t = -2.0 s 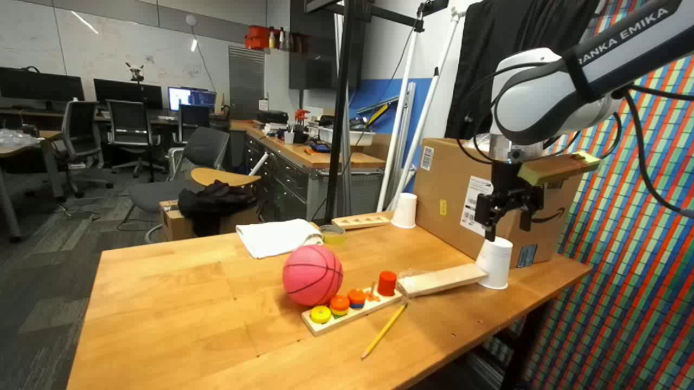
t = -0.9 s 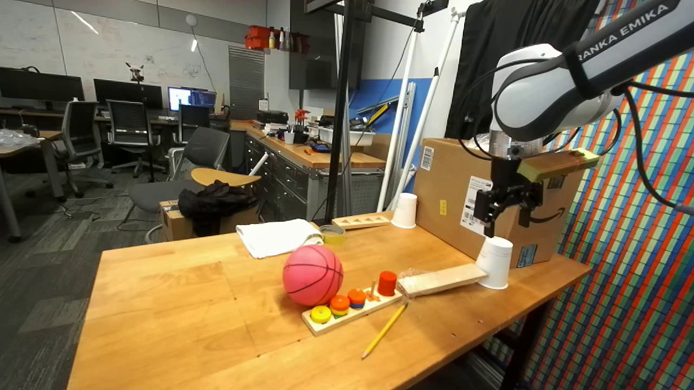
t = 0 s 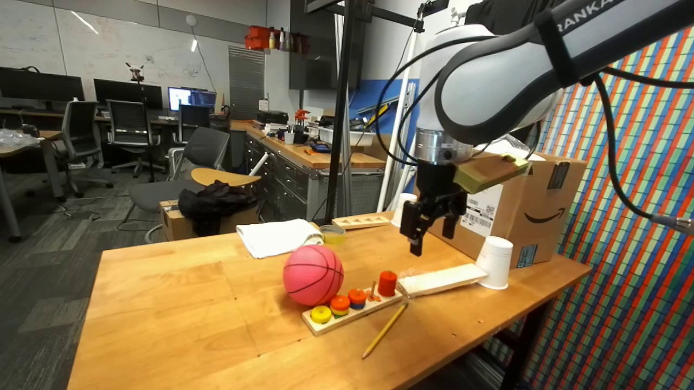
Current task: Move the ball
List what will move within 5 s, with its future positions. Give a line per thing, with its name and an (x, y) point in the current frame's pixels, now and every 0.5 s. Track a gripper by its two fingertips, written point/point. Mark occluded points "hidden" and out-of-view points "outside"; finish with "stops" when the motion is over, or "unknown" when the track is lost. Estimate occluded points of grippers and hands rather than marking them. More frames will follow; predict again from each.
pink basketball: (313, 275) (313, 275) (313, 275) (313, 275) (313, 275) (313, 275) (317, 274) (335, 265) (377, 253) (400, 253) (397, 252)
gripper: (448, 236)/(419, 252) (372, 226)/(339, 251) (299, 234)/(259, 261) (277, 249)/(237, 273) (282, 263)/(243, 285) (283, 273)/(245, 293) (292, 278)/(257, 294) (335, 254)/(307, 268) (412, 196)/(391, 211) (405, 195)/(382, 212) (381, 225)/(358, 247)

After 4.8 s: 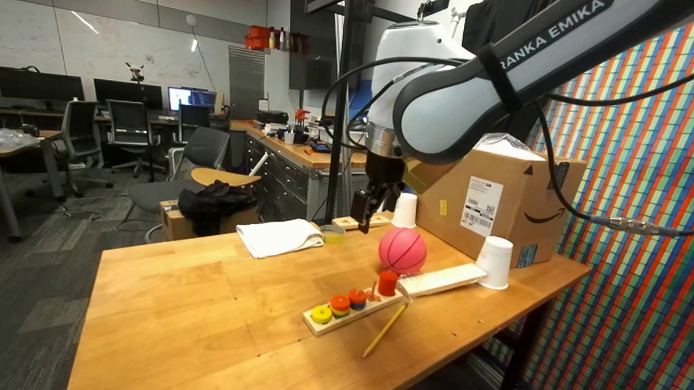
pink basketball: (402, 251) (390, 254) (380, 256) (383, 255) (389, 253) (395, 252) (401, 250) (409, 244) (411, 242) (413, 246) (412, 253)
gripper: (388, 210)/(364, 230) (375, 244)/(353, 268) (367, 273)/(345, 295) (349, 267)/(326, 283) (364, 285)/(342, 300) (381, 283)/(359, 295) (399, 253)/(378, 265) (417, 230)/(398, 244) (416, 221)/(398, 239) (396, 226)/(375, 249) (378, 268)/(354, 292)

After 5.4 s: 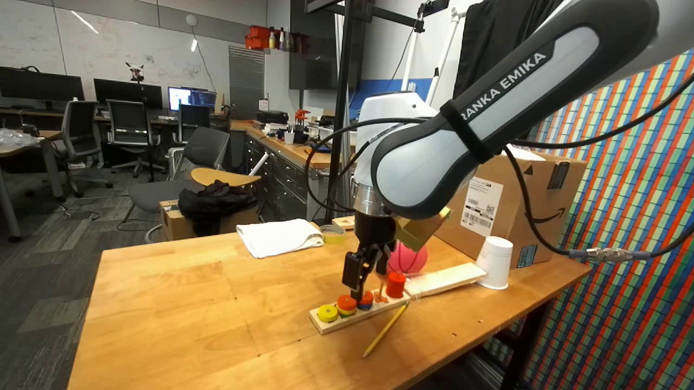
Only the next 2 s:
pink basketball: (403, 253) (395, 256) (396, 258) (413, 250) (448, 245)
gripper: (380, 273)/(358, 298) (377, 264)/(355, 286) (372, 277)/(349, 295) (410, 245)/(392, 263) (444, 194)/(427, 213)

